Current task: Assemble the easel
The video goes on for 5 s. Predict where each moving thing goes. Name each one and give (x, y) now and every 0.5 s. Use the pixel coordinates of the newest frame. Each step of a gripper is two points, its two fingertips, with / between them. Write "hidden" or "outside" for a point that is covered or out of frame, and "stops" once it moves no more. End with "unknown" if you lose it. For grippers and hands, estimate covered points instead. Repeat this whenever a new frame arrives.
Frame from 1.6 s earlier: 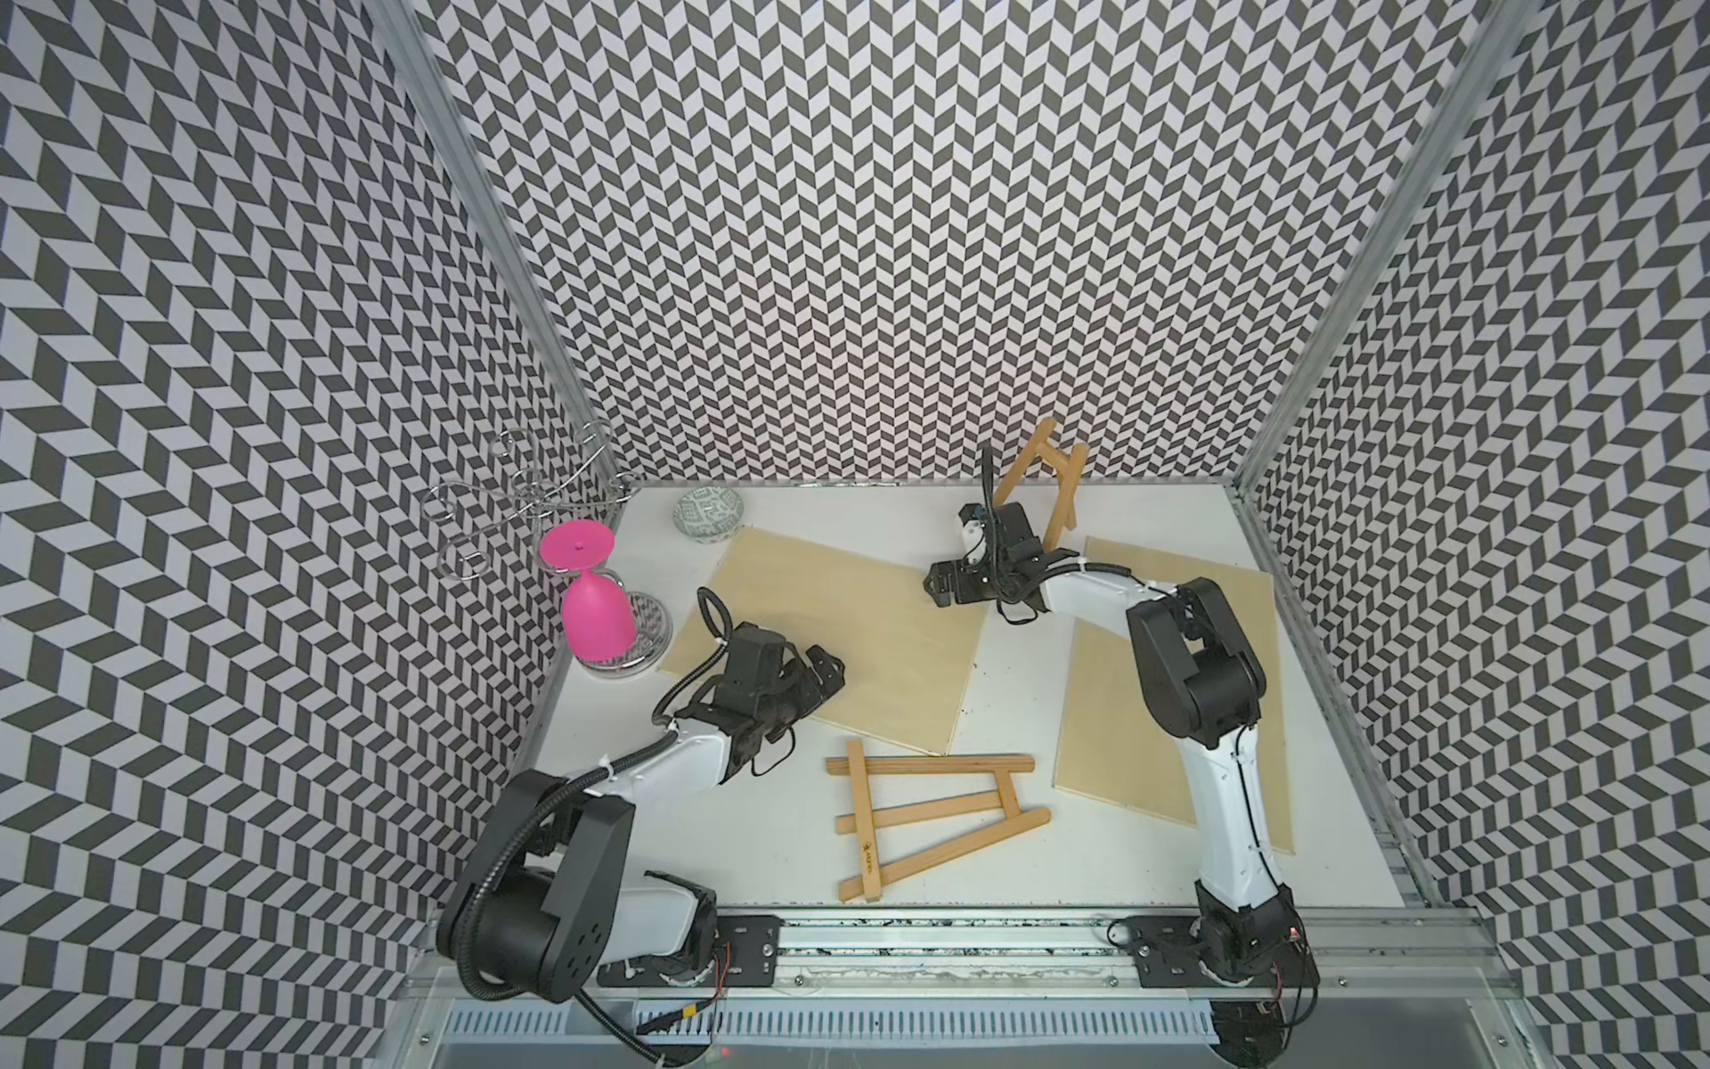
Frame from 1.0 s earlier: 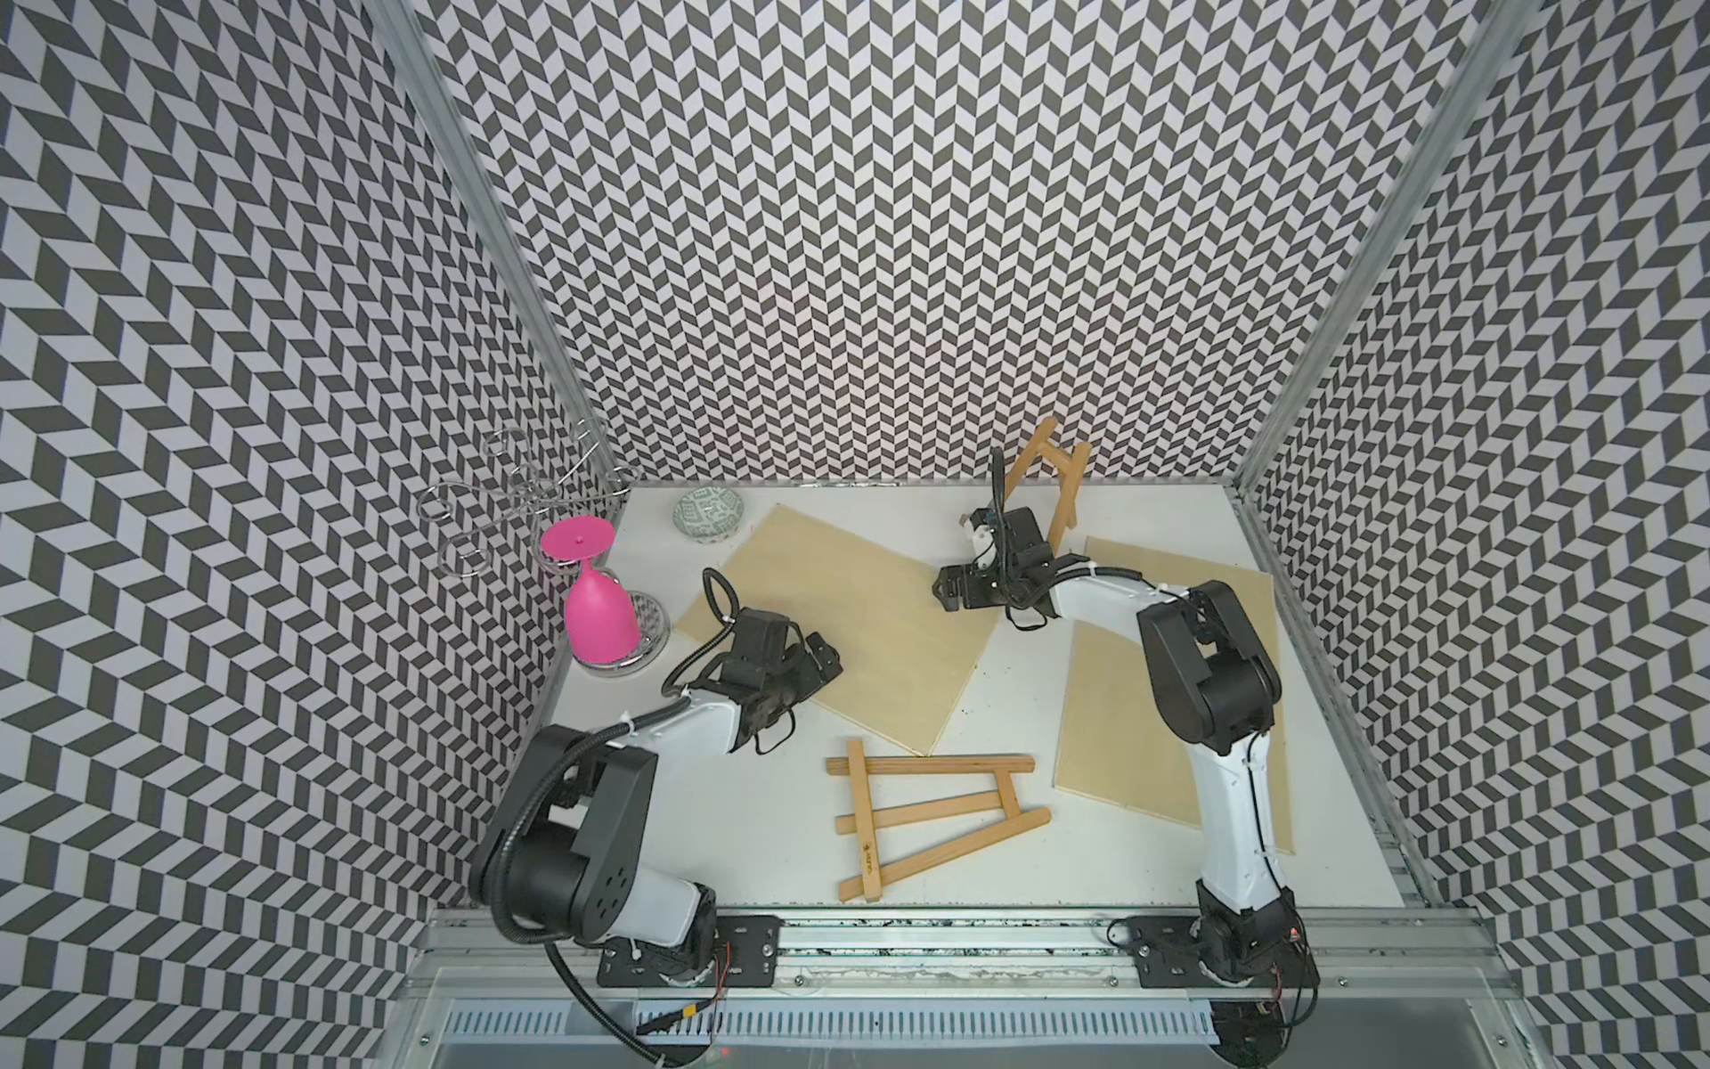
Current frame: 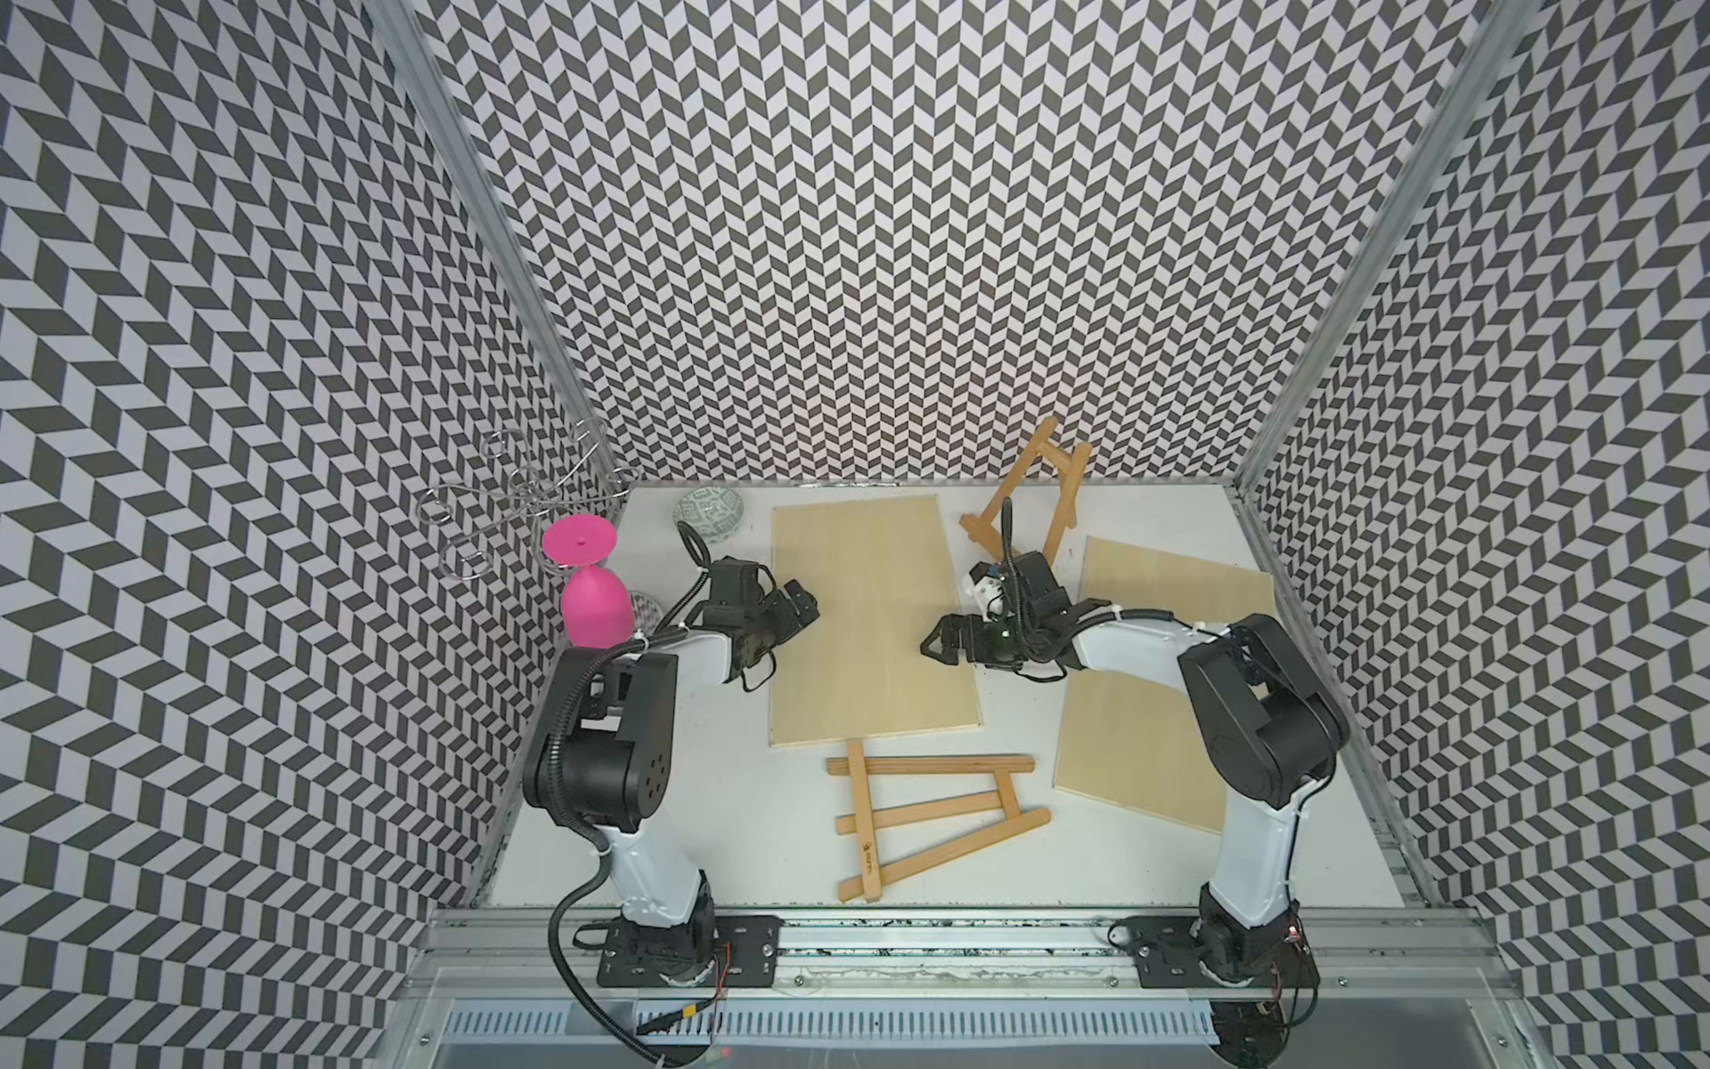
light plywood board: (868, 612) (866, 619) (864, 625) (863, 631) (863, 633) (858, 614) (857, 606) (860, 613) (858, 613) (845, 599) (834, 584)
robot's left gripper: (773, 634)/(817, 601) (771, 642)/(816, 612) (765, 645)/(807, 617) (763, 642)/(805, 612) (763, 672)/(811, 641) (763, 646)/(809, 615) (760, 658)/(806, 626) (760, 662)/(803, 634) stops
robot's right gripper: (922, 648)/(967, 655) (919, 644)/(960, 654) (914, 654)/(947, 682) (914, 655)/(949, 681) (913, 667)/(960, 678) (904, 626)/(950, 640) (908, 641)/(956, 651) (905, 652)/(944, 676) (911, 640)/(941, 676) (911, 612)/(929, 645) (911, 588)/(918, 610)

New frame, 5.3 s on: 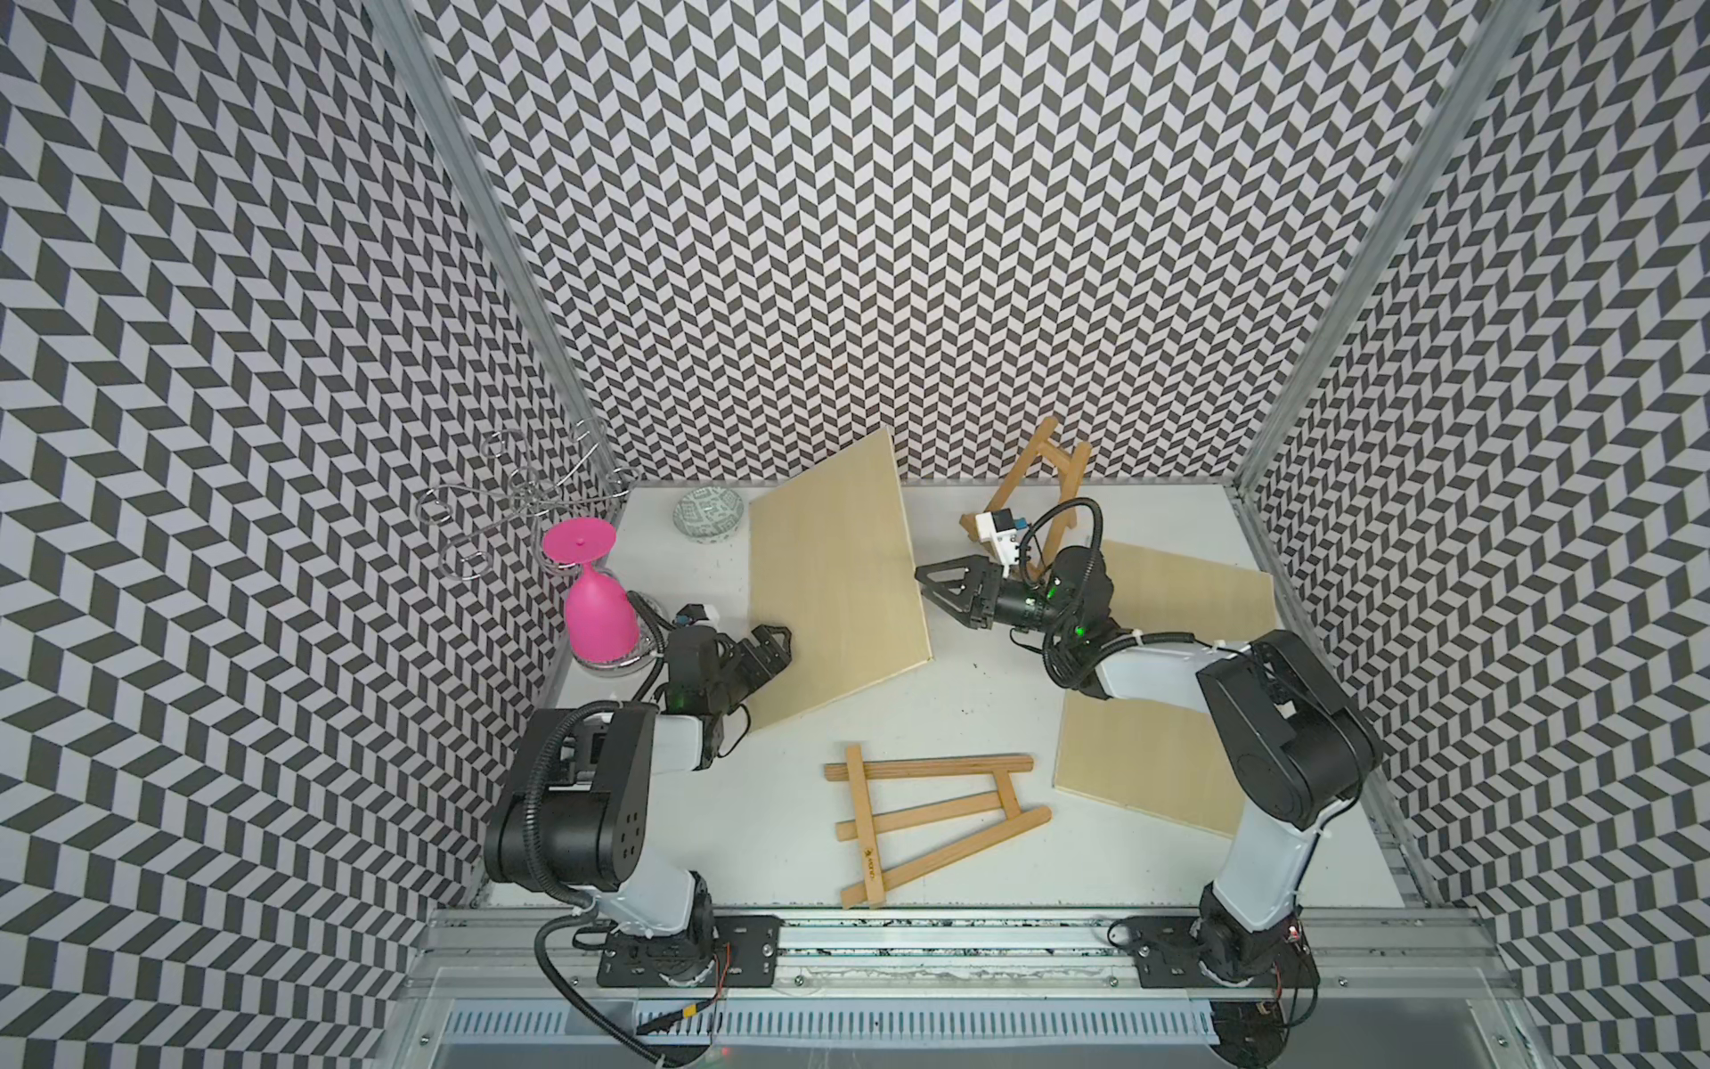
light plywood board: (831, 577) (834, 575) (837, 575) (844, 576) (856, 579) (862, 604) (902, 614) (927, 609) stops
small wooden easel: (927, 815) (927, 815) (927, 815) (927, 815) (927, 815) (985, 838) (1031, 856) stops
robot's left gripper: (757, 668)/(795, 637) (769, 671)/(803, 640) (781, 677)/(812, 645) (787, 685)/(816, 651) (791, 688)/(813, 650) (819, 703)/(840, 664) (821, 695)/(850, 663) (817, 676)/(847, 646) (835, 654)/(868, 626) (842, 597)/(889, 576) (804, 509)/(856, 500)
robot's right gripper: (913, 576)/(918, 593) (915, 555)/(919, 572) (909, 550)/(910, 566) (894, 560)/(882, 573) (873, 568)/(844, 577) (829, 583)/(805, 591) (813, 624)/(817, 643) (840, 602)/(861, 616) (1042, 601)/(1080, 632) (1033, 633)/(1067, 671) (1017, 632)/(1051, 672)

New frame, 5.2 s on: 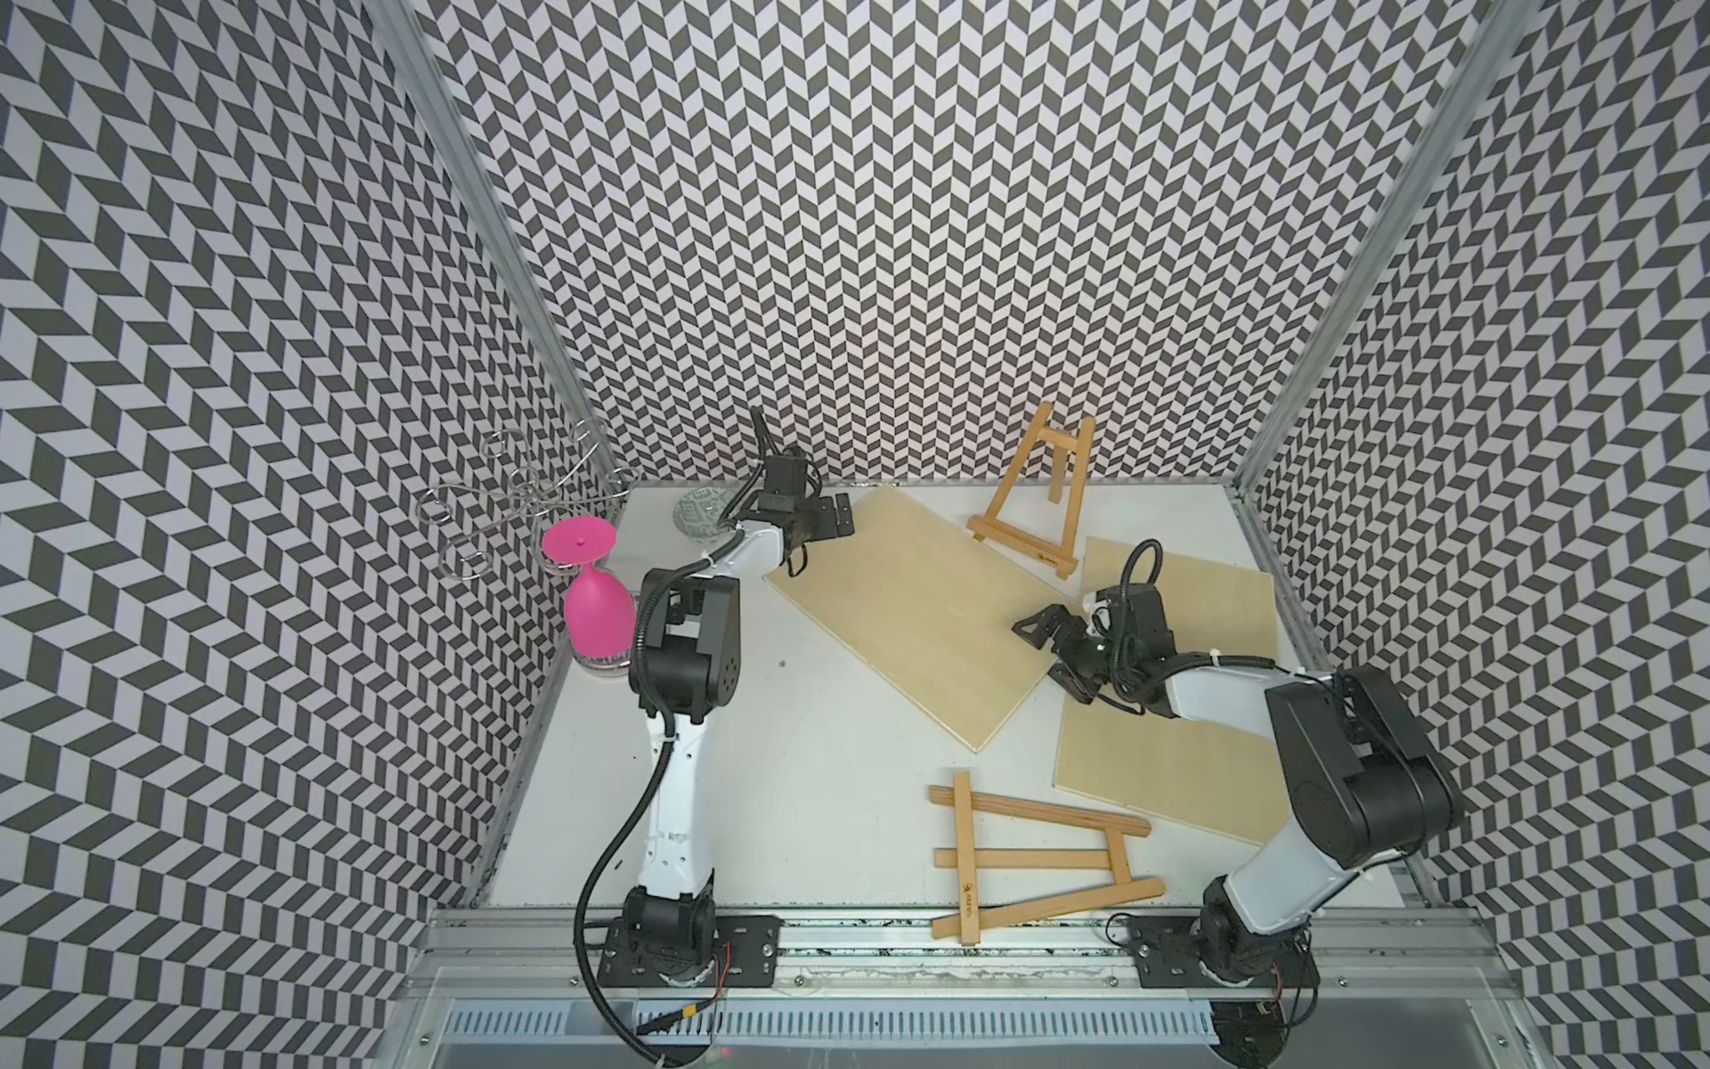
light plywood board: (927, 609) (919, 607) (908, 612) (894, 600) (886, 596) (878, 593) (874, 593) (874, 593) (882, 585) stops
robot's left gripper: (801, 518)/(852, 510) (806, 536)/(853, 529) (792, 542)/(839, 535) (801, 549)/(846, 540) (803, 554)/(845, 544) (809, 559)/(849, 549) (810, 561)/(851, 551) (813, 567)/(855, 556) (823, 517)/(869, 516) (859, 427)/(894, 480) (909, 424)/(917, 484)
robot's right gripper: (1015, 628)/(1048, 669) (1012, 624)/(1037, 664) (1001, 639)/(1019, 670) (990, 630)/(1002, 651) (975, 624)/(984, 642) (966, 633)/(970, 648) (964, 644)/(965, 650) (964, 641)/(964, 645) (979, 624)/(980, 625) (995, 617)/(998, 617) (992, 623)/(995, 621)

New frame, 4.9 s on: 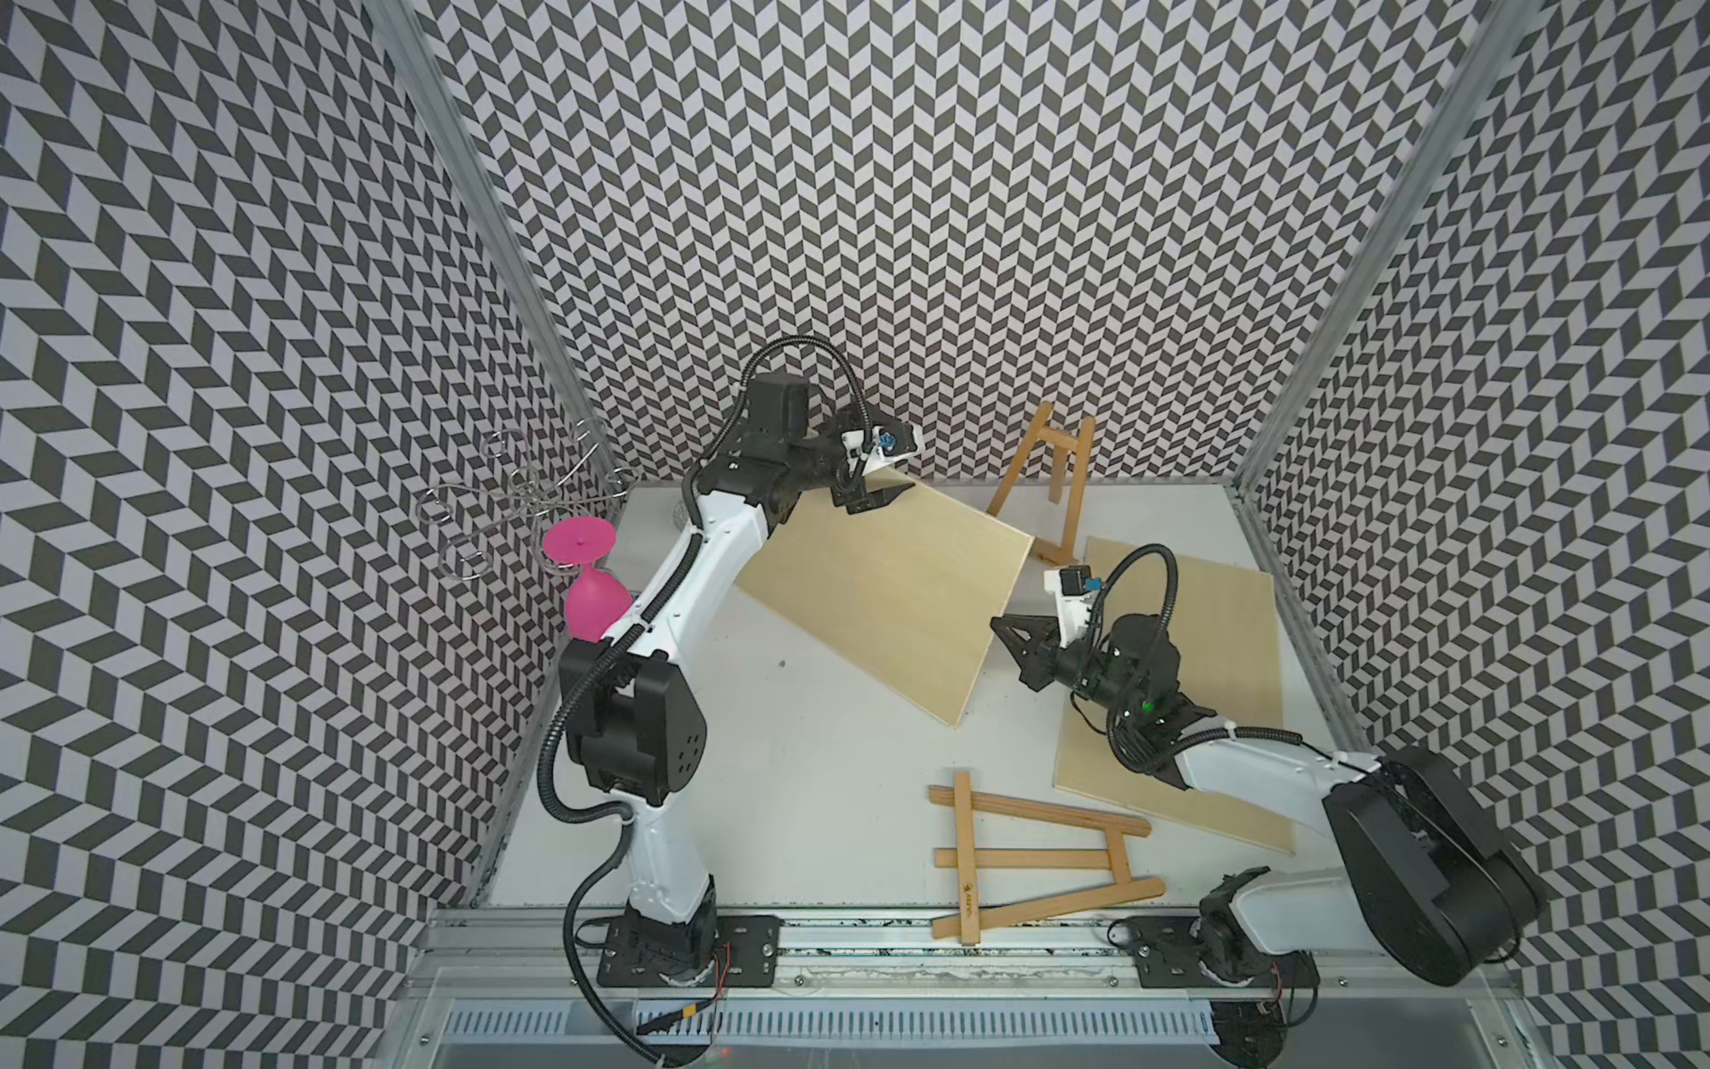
robot's left gripper: (900, 422)/(912, 482) (927, 463)/(926, 517) (926, 505)/(923, 546) (927, 530)/(925, 555) (942, 556)/(940, 572) (955, 566)/(953, 575) (954, 567)/(952, 575) (950, 566)/(948, 572) (947, 560)/(946, 566) (954, 544)/(951, 567) (807, 427)/(846, 468)
robot's right gripper: (994, 619)/(997, 618) (985, 625)/(988, 623) (985, 632)/(989, 629) (990, 636)/(995, 630) (984, 555)/(1006, 523) (973, 539)/(987, 508) (978, 563)/(988, 536) (976, 563)/(984, 537) (989, 594)/(997, 569) (992, 585)/(994, 578) (1025, 577)/(1027, 572)

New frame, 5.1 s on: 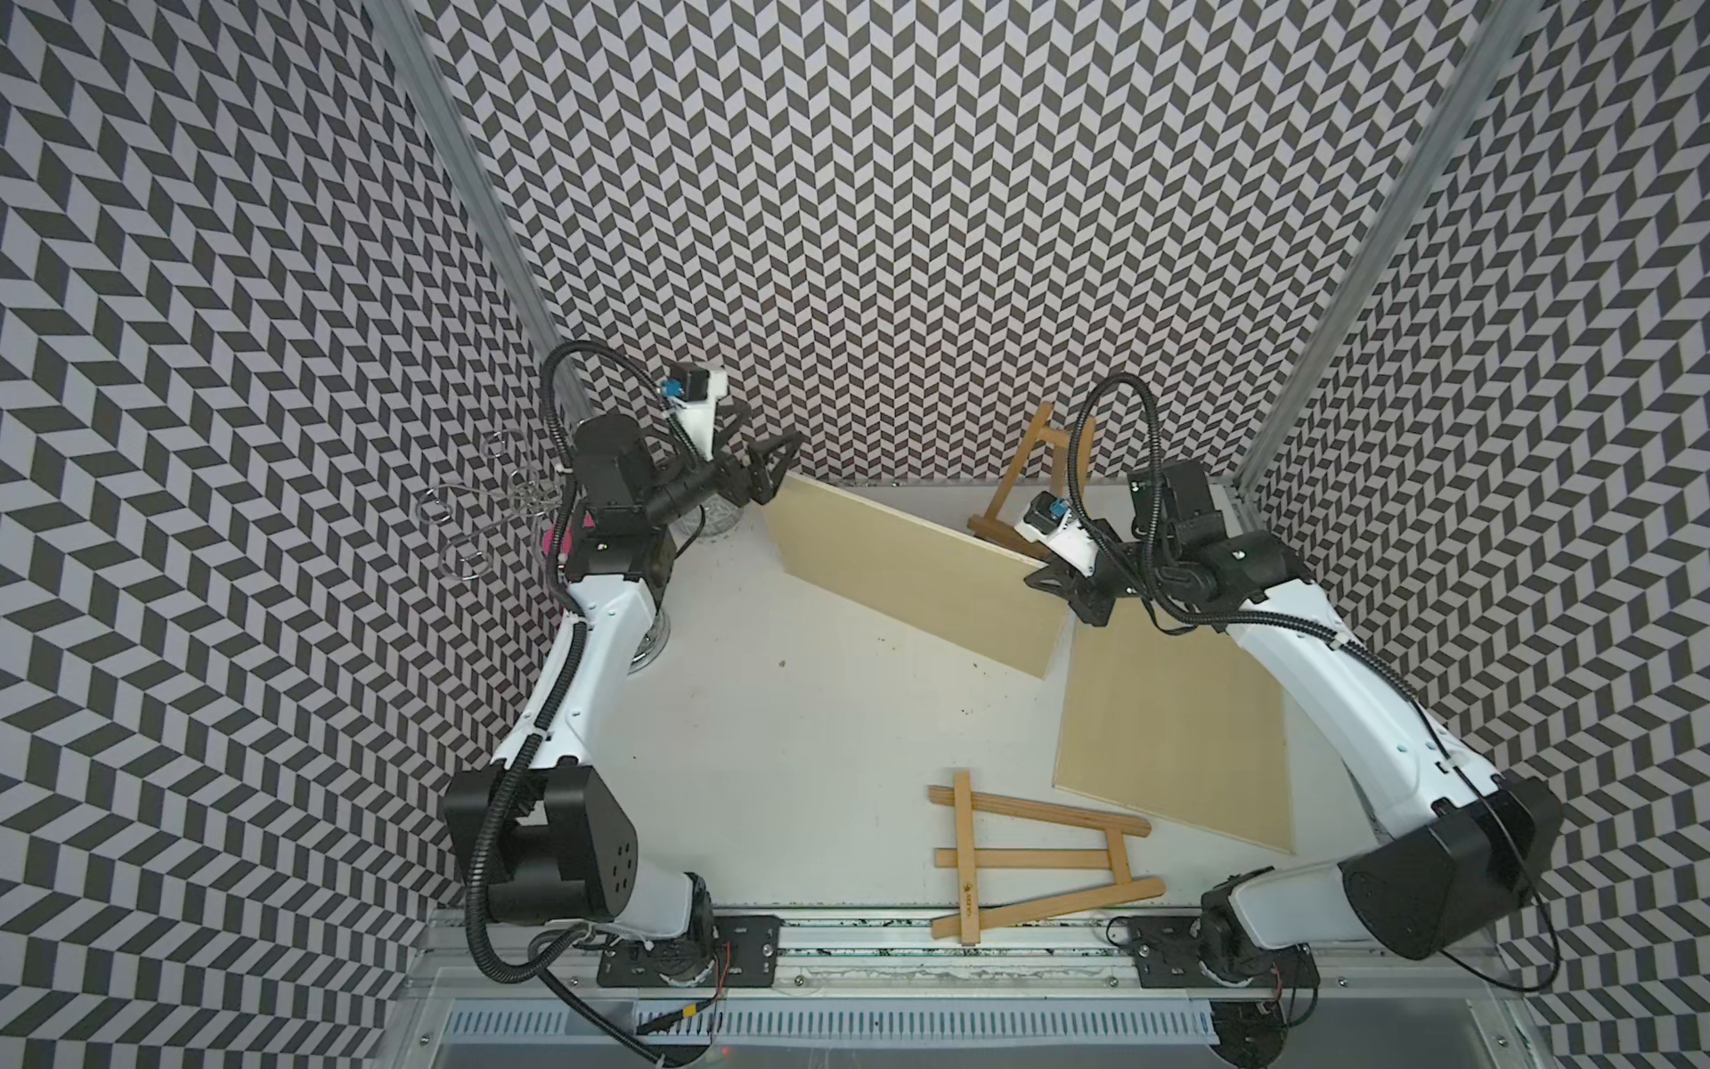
light plywood board: (916, 572) (916, 570) (925, 573) (942, 579) (943, 577) (962, 557) (997, 524) (1044, 491) (1053, 470) (1055, 485) (1023, 492)
robot's left gripper: (756, 409)/(804, 436) (749, 420)/(785, 416) (773, 427)/(804, 424) (794, 432)/(825, 431) (792, 432)/(824, 431) (766, 401)/(804, 401) (745, 384)/(788, 382) (768, 382)/(812, 382) (778, 389)/(821, 389) (778, 395)/(821, 394) (781, 416)/(822, 414)
robot's right gripper: (1029, 579)/(1031, 573) (1033, 576)/(1035, 570) (1008, 562)/(1015, 545) (940, 541)/(947, 524) (937, 528)/(940, 523) (947, 519)/(950, 514) (992, 488)/(995, 483) (1040, 457)/(1044, 452) (1053, 439)/(1056, 434) (1049, 454)/(1053, 448) (1016, 456)/(1020, 452)

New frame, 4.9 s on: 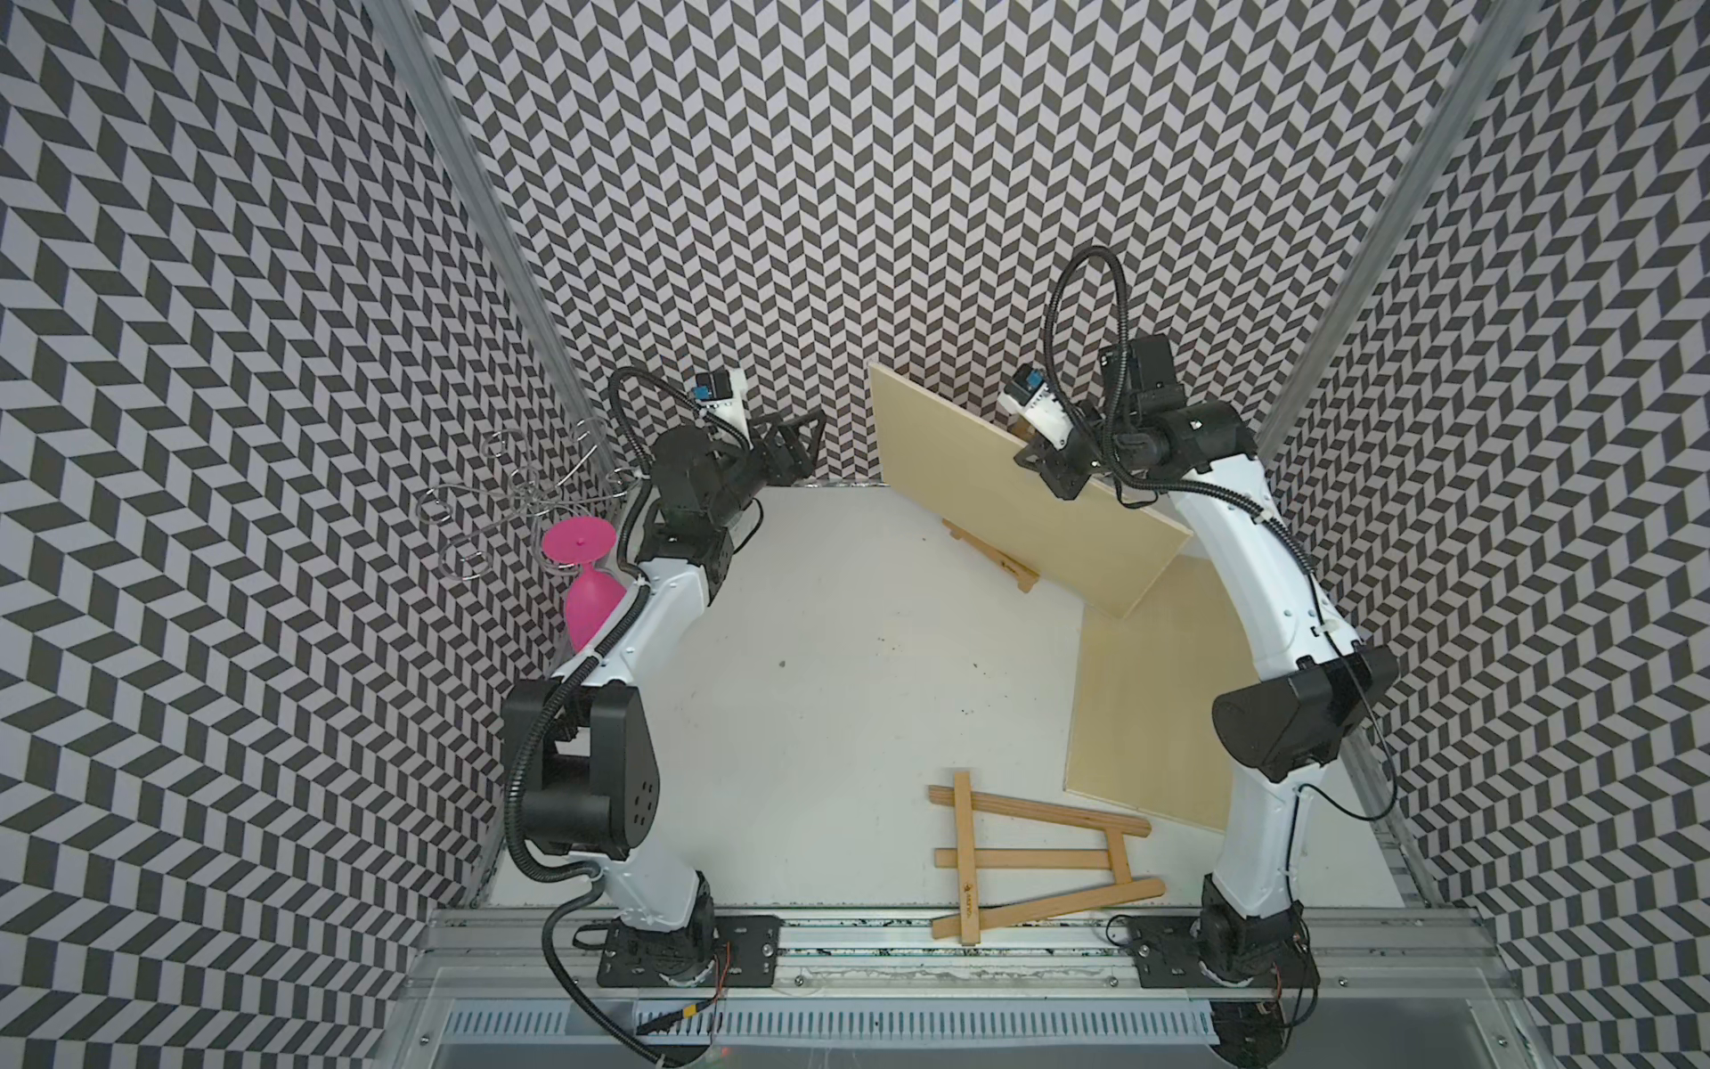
light plywood board: (1023, 492) (1023, 490) (1022, 478) (1026, 465) (1031, 462) (1032, 463) (1022, 466) (1018, 472) (1034, 477) (1049, 479) (1061, 481)
robot's left gripper: (781, 414)/(823, 413) (779, 418)/(821, 415) (778, 417)/(820, 413) (776, 416)/(818, 413) (775, 417)/(818, 413) (776, 423)/(818, 418) (778, 434)/(820, 429) (776, 453)/(817, 446) stops
robot's right gripper: (1019, 456)/(1023, 451) (1023, 450)/(1027, 446) (1023, 440)/(1027, 436) (1030, 418)/(1039, 411) (1033, 408)/(1051, 393) (1038, 402)/(1059, 389) (1014, 401)/(1026, 394) (1012, 406)/(1017, 404) (1043, 406)/(1048, 405) (1066, 406)/(1082, 405) (1069, 412)/(1105, 412)

